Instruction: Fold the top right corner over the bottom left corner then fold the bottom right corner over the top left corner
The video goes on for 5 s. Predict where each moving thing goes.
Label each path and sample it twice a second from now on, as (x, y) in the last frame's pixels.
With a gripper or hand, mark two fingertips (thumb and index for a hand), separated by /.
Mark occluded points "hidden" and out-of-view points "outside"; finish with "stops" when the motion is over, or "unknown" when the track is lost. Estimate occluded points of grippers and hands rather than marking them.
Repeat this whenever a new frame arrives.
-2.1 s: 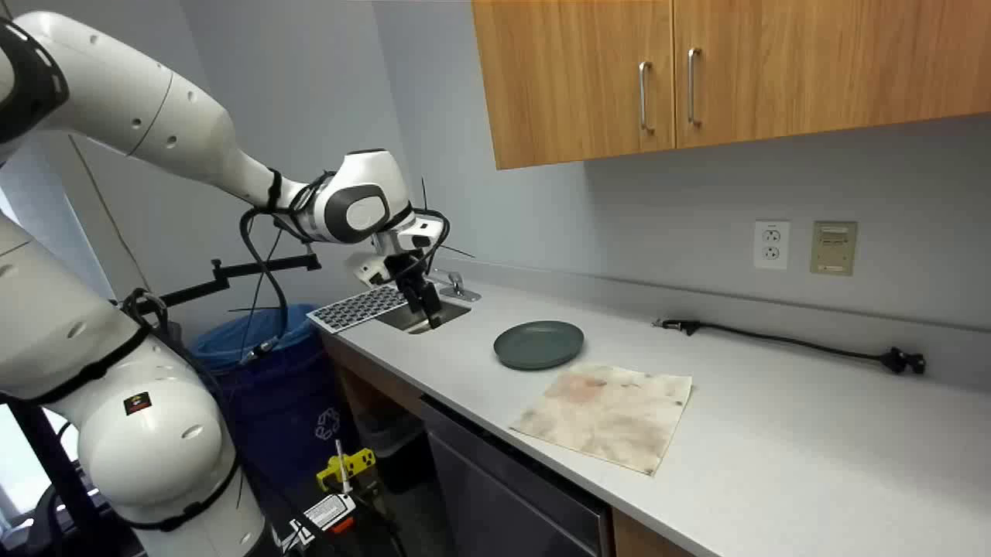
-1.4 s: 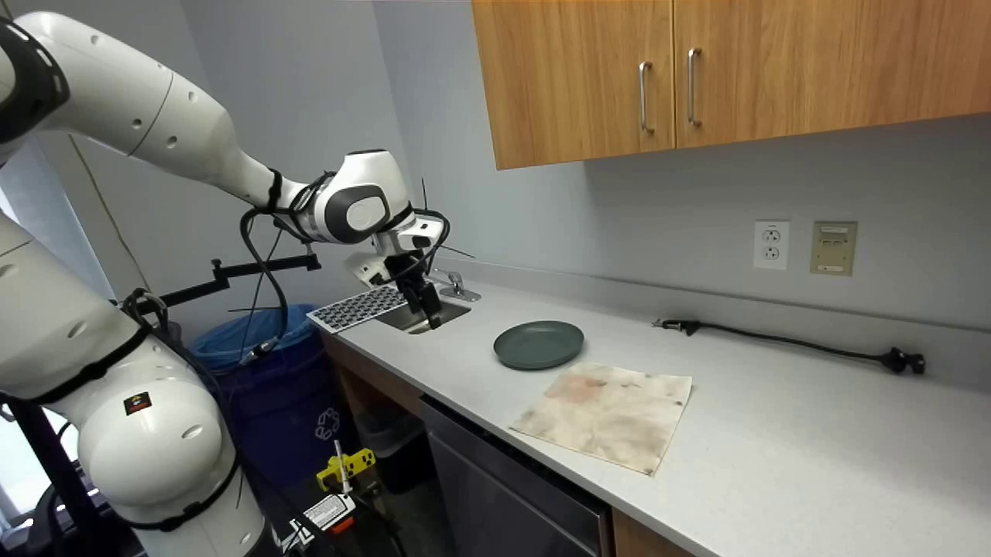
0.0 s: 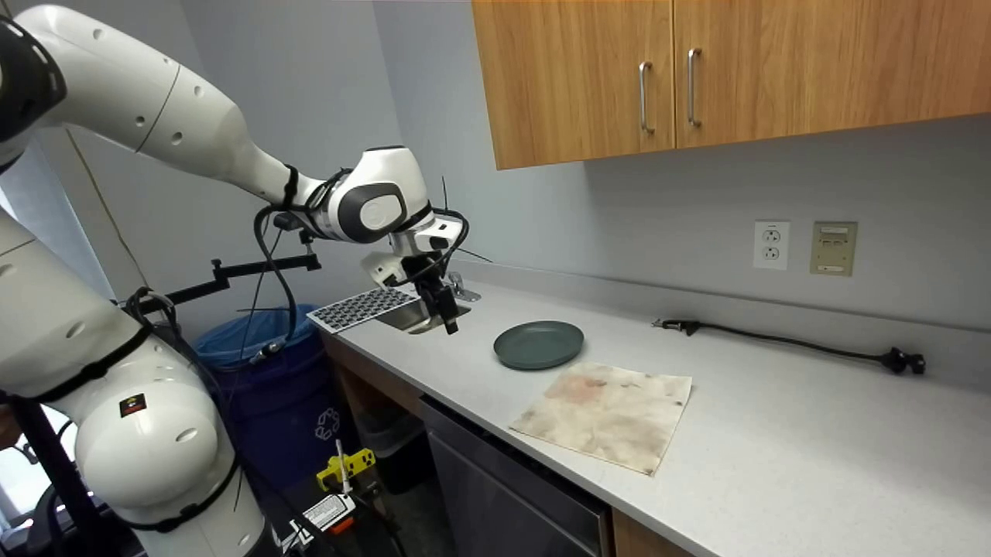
gripper: (453, 330)/(436, 315) (473, 334)/(456, 317) (475, 335)/(458, 319) (528, 350)/(510, 333) (584, 356)/(565, 336) (616, 355)/(598, 334) (619, 357)/(602, 335) (646, 374)/(634, 348) (660, 377)/(656, 349) (678, 390)/(680, 361) (683, 395)/(688, 366)

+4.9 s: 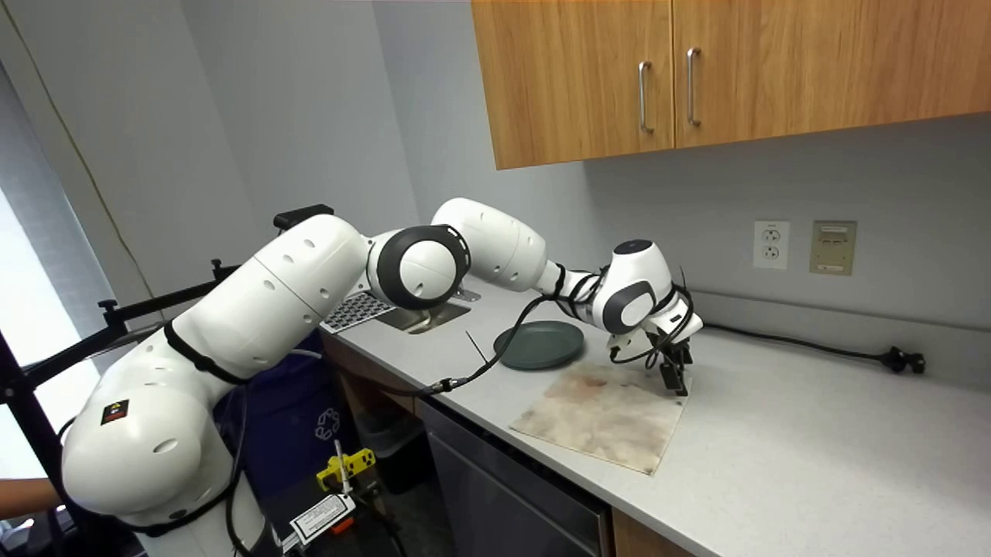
stained beige cloth: (605, 413) (611, 412) (616, 409) (625, 404) (638, 396) (641, 393) (630, 401) (622, 410) (620, 414) stops
gripper: (683, 394)/(687, 365) (688, 391)/(692, 372) (693, 382)/(693, 380) (705, 364)/(705, 363) (691, 327)/(691, 326) (671, 322)/(671, 322) (636, 342)/(636, 342) (602, 367)/(602, 366) (593, 391)/(593, 390) (579, 399)/(579, 399) (566, 406)/(567, 399)

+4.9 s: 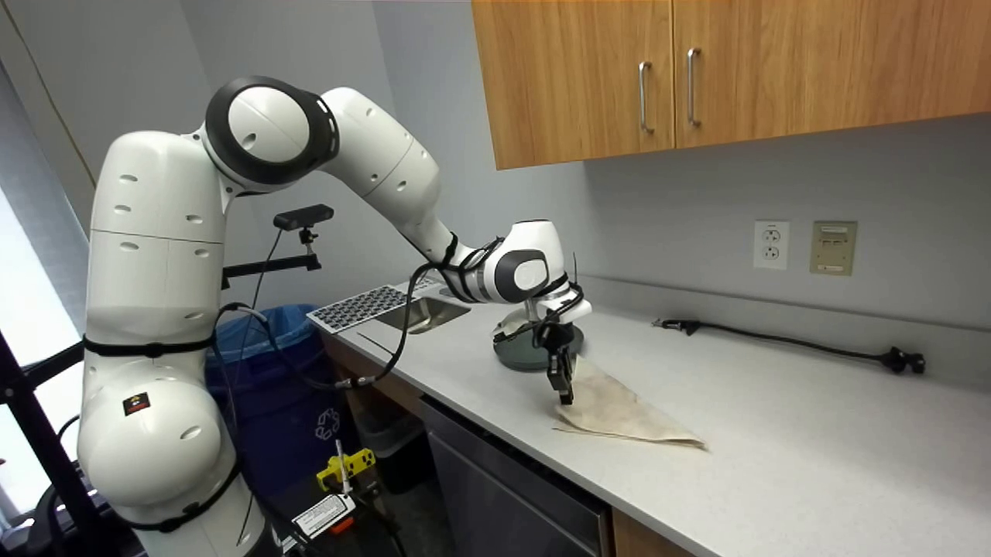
stained beige cloth: (613, 412) (613, 412) (613, 412) (613, 412) (613, 412) (613, 412) (613, 412) (613, 412) (613, 412) (626, 412) (638, 413)
human hand: outside outside outside (27, 516)/(44, 523) (25, 448)/(39, 462) (46, 456)/(65, 467) outside outside outside outside (34, 452)/(56, 467)
gripper: (568, 403)/(569, 400) (569, 406)/(573, 390) (615, 400)/(618, 373) (660, 406)/(661, 373) (679, 417)/(680, 382) (678, 425)/(681, 390) (690, 437)/(695, 401) (700, 450)/(706, 415) (702, 453)/(706, 428) (710, 445)/(711, 440) (730, 442)/(730, 441)

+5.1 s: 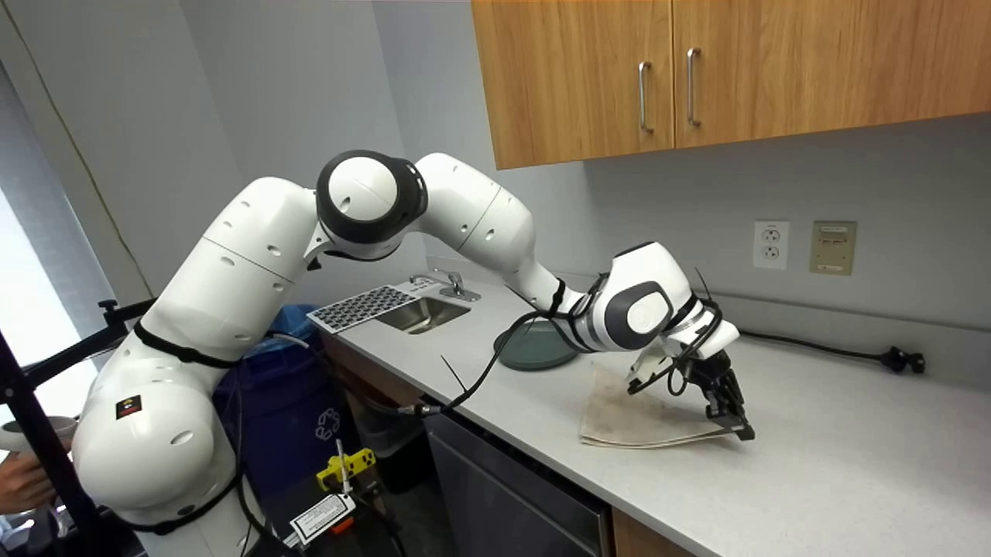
stained beige cloth: (641, 413) (671, 425) (660, 425) (655, 422) (650, 418) (645, 414) stops
human hand: (34, 452)/(56, 467) (65, 409)/(81, 425) (68, 374)/(82, 399) (75, 373)/(88, 394) (81, 371)/(94, 388) (87, 369)/(99, 383) (88, 365)/(100, 379) (91, 361)/(104, 375) (90, 354)/(105, 365) (42, 366)/(59, 380) outside
gripper: (747, 438)/(747, 437) (784, 419)/(784, 418) (729, 387)/(729, 386) (690, 369)/(690, 368) (663, 374)/(663, 373) (647, 368)/(647, 368) (639, 368)/(639, 367) (632, 368)/(632, 365) (630, 376)/(628, 357) (635, 374)/(630, 349) (634, 365)/(619, 345)

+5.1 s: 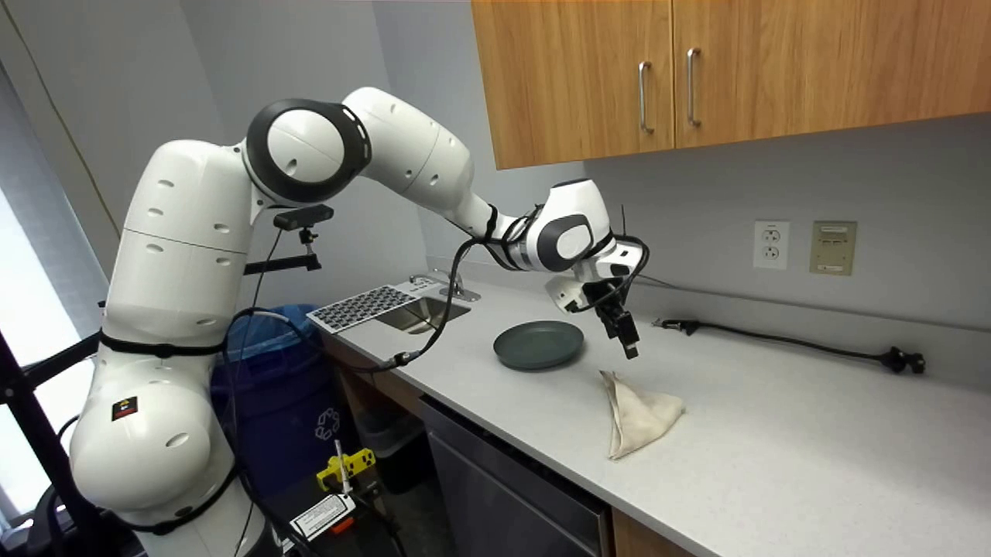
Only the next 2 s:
gripper: (633, 356)/(615, 338) (620, 326)/(597, 312) (600, 304)/(576, 291) stops

